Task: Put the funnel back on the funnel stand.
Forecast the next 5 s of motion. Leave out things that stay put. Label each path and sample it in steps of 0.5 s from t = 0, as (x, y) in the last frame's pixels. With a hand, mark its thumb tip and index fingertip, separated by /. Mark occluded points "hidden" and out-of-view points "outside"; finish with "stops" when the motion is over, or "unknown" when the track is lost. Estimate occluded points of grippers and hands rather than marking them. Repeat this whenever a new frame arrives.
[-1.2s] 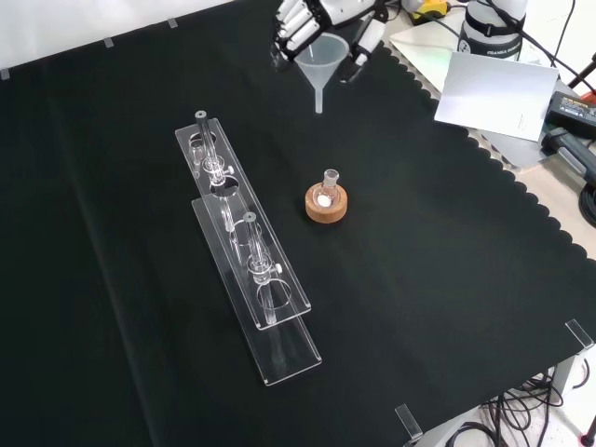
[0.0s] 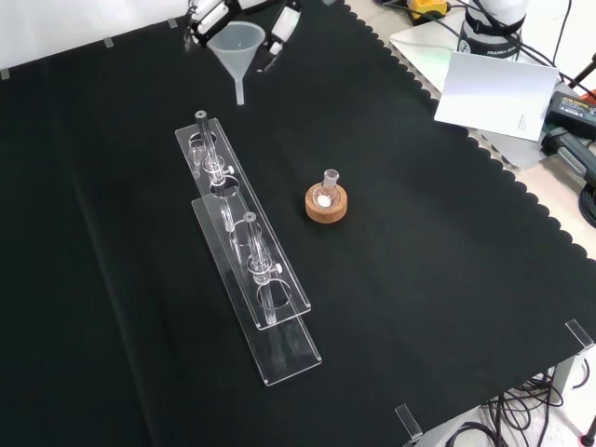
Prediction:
translucent plastic funnel: (237, 51) (212, 72) (193, 92) (190, 95) (190, 99) (192, 108) (194, 117) (197, 124) stops
white robot hand: (260, 71)/(190, 49) (236, 92)/(164, 72) (216, 113)/(145, 94) (214, 114)/(143, 96) (215, 118)/(144, 102) (220, 125)/(146, 113) (230, 125)/(148, 111) (245, 115)/(157, 96) (266, 89)/(179, 65) (291, 51)/(210, 24) (306, 29)/(228, 0)

